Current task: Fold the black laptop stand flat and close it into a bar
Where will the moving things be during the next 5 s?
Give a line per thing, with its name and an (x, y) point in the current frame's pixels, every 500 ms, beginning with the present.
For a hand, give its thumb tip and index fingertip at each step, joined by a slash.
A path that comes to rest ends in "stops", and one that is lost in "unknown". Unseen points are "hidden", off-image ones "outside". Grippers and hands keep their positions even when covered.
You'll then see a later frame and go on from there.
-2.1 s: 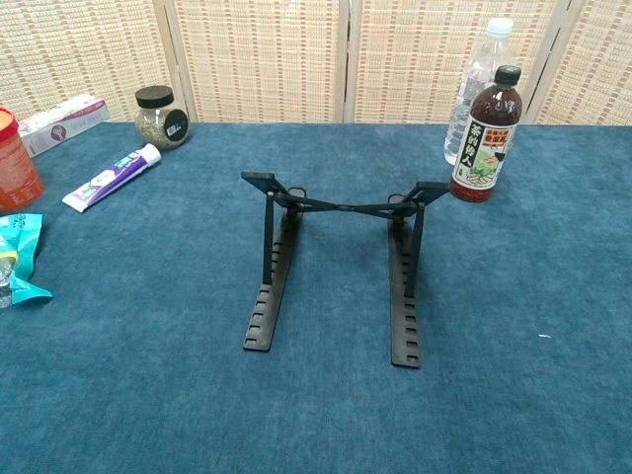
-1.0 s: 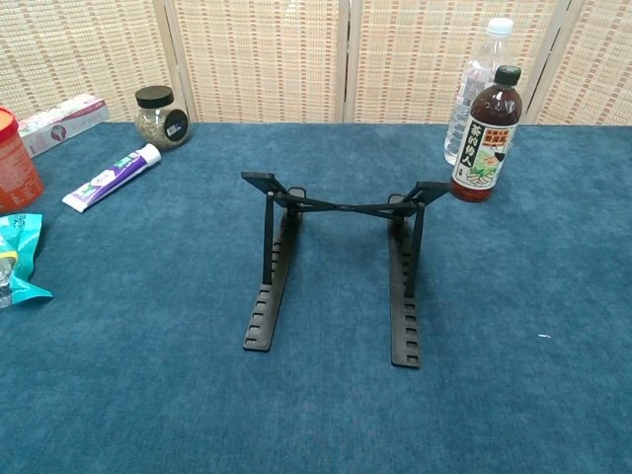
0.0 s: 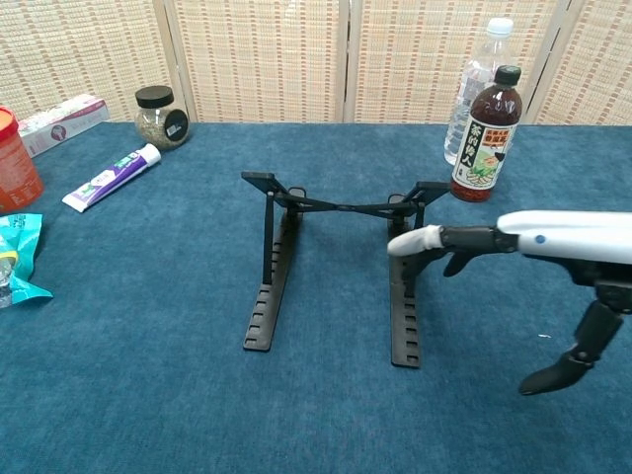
black laptop stand: (340, 253) (340, 238) (342, 212) (345, 198) stops
right robot hand: (522, 390)/(390, 249) (429, 307)/(334, 182) (386, 218)/(324, 109) (376, 173)/(333, 74) (400, 182)/(349, 80) (426, 218)/(364, 116) (439, 250)/(374, 155) (432, 248)/(376, 159) (424, 243)/(371, 156) (433, 246)/(380, 157) (393, 211)/(324, 100)

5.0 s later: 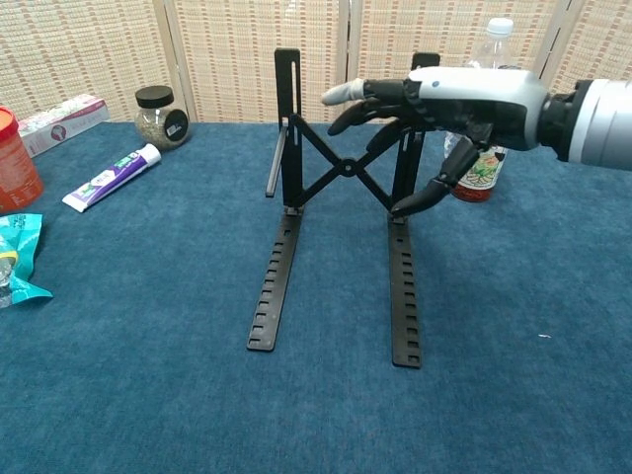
black laptop stand: (346, 199) (346, 199) (346, 199) (345, 198) (345, 198) (345, 198) (345, 198) (345, 198) (344, 203) (341, 226) (338, 266)
right robot hand: (393, 211)/(324, 100) (300, 200)/(243, 89) (257, 222)/(213, 123) (261, 241)/(225, 152) (260, 227)/(228, 140) (292, 186)/(246, 88) (424, 92)/(371, 0) (459, 91)/(425, 6) (452, 114)/(417, 25) (477, 141)/(414, 42) (530, 165)/(443, 43)

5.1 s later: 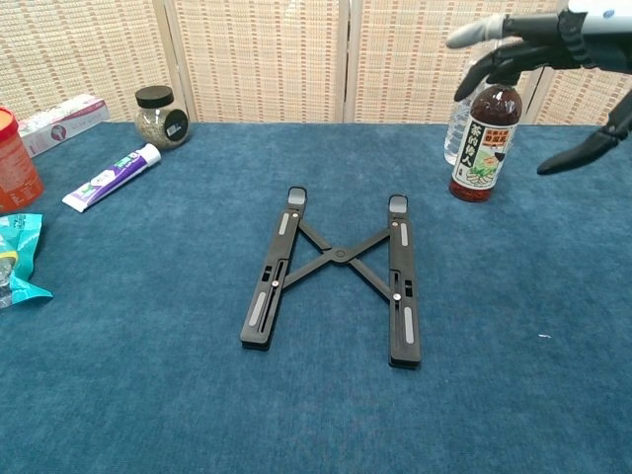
black laptop stand: (338, 274) (338, 274) (338, 274) (338, 274) (317, 269) (303, 267) stops
left robot hand: outside (71, 189)/(105, 139) (156, 196)/(184, 149) (138, 187)/(164, 141) (116, 181)/(143, 134) (123, 189)/(148, 144) (172, 213)/(197, 168) (209, 230)/(238, 178) (217, 236)/(247, 180) (219, 242)/(248, 186) (223, 249)/(250, 194)
right robot hand: (540, 170)/(448, 43) (544, 238)/(442, 127) (502, 277)/(403, 182) (442, 271)/(355, 191) (397, 267)/(314, 190) (404, 262)/(318, 178) (414, 271)/(323, 185) (399, 282)/(308, 198) (390, 285)/(302, 200) stops

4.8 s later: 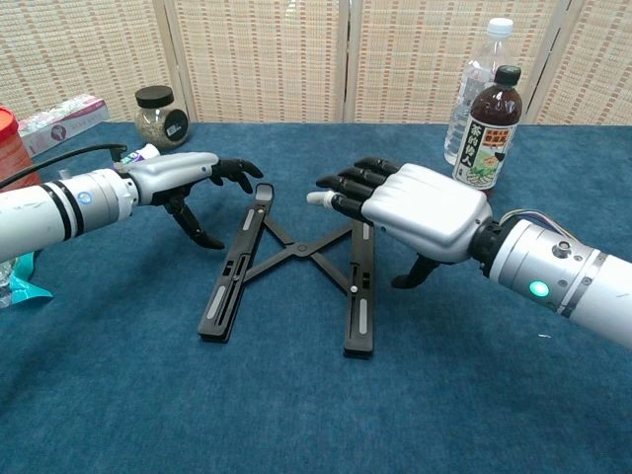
black laptop stand: (298, 267) (298, 267) (293, 265) (289, 264) (287, 267) (286, 271) stops
left robot hand: (222, 247)/(250, 192) (223, 252)/(250, 199) (223, 253)/(251, 201) (224, 254)/(253, 201) (228, 257)/(260, 206) (232, 263)/(268, 212) (231, 266)/(267, 216) (178, 226)/(209, 174) (123, 195)/(149, 139) (98, 185)/(121, 129) (83, 185)/(105, 130)
right robot hand: (394, 283)/(309, 199) (384, 283)/(301, 200) (369, 278)/(288, 193) (359, 272)/(278, 187) (350, 267)/(264, 185) (340, 261)/(249, 184) (335, 259)/(241, 183) (345, 267)/(245, 188) (354, 270)/(230, 227) (351, 293)/(224, 274) (346, 306)/(220, 295)

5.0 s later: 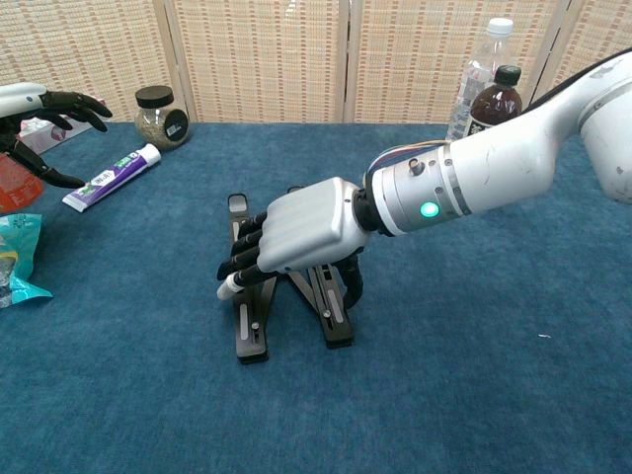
left robot hand: (83, 185)/(105, 130) (79, 188)/(101, 132) (80, 190)/(103, 134) (82, 194)/(104, 139) (79, 195)/(102, 140) (76, 196)/(99, 142) (77, 199)/(100, 145) (76, 197)/(100, 143) (68, 190)/(93, 132) (13, 182)/(40, 125) outside
right robot hand: (346, 306)/(220, 295) (337, 311)/(210, 303) (338, 311)/(213, 302) (347, 307)/(222, 300) (344, 310)/(218, 304) (333, 311)/(208, 303) (321, 306)/(201, 293) (312, 295)/(196, 276) (348, 247)/(239, 198) (529, 183)/(454, 85) outside

